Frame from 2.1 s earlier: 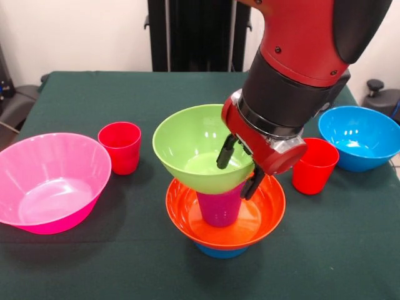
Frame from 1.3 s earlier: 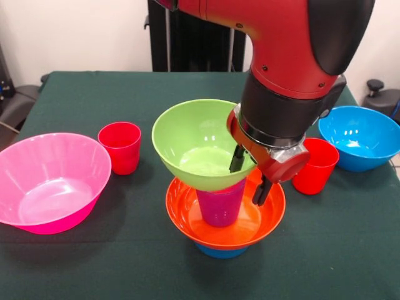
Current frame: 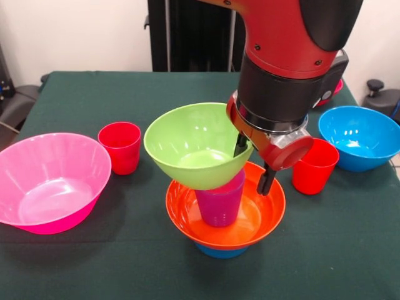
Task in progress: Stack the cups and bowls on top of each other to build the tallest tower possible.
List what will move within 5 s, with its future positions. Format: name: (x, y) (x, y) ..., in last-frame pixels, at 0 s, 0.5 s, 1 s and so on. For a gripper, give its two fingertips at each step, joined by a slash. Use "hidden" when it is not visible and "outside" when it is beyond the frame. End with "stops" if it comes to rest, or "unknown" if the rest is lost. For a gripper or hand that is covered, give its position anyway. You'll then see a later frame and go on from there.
green bowl: (198, 146) (201, 147) (203, 147) (213, 145) (227, 141) (247, 135) (289, 153) (284, 151) (281, 147) (268, 141) (225, 131)
purple cup: (219, 195) (221, 196) (221, 196) (223, 194) (226, 191) (224, 177) (231, 172) (227, 172) (226, 172) (221, 173) (207, 179)
gripper: (257, 189)/(240, 167) (260, 189)/(243, 168) (261, 190)/(244, 168) (272, 191)/(254, 170) (278, 191)/(260, 170) (278, 190)/(260, 169) (276, 185)/(258, 165) (269, 182)/(252, 161) (266, 181)/(250, 161) (250, 169)/(236, 149) (207, 152)/(196, 132)

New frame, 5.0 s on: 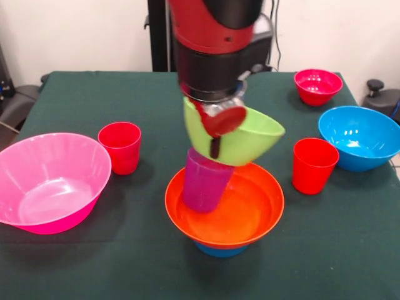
green bowl: (233, 131) (170, 132) (152, 146) (156, 152) (160, 151) stops
purple cup: (208, 179) (200, 177) (207, 179) (220, 176) (218, 178) (208, 183) (191, 194) (182, 190) (190, 185) (197, 188) (217, 186)
red cup: (120, 148) (120, 148) (114, 142) (107, 132) (111, 131) stops
orange bowl: (225, 203) (225, 203) (225, 203) (226, 204) (226, 204) (226, 204) (221, 201) (210, 198) (216, 199) (222, 205) (223, 206)
gripper: (208, 152)/(197, 132) (182, 143)/(173, 123) (191, 143)/(181, 125) (189, 137)/(189, 137) (195, 140)/(195, 140) (199, 160)/(199, 160) (174, 189)/(174, 189) (164, 181)/(164, 181) (175, 176)/(175, 176) (203, 168)/(203, 168) (229, 156)/(229, 156)

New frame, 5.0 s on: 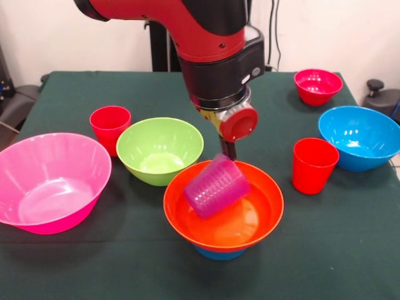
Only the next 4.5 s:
gripper: (229, 156)/(229, 156) (232, 152)/(232, 152) (229, 156)/(229, 156) (231, 154)/(231, 154) (218, 152)/(218, 152) (169, 141)/(169, 141) (131, 121)/(131, 121) (163, 115)/(163, 115) (191, 109)/(191, 109) (203, 100)/(203, 100)

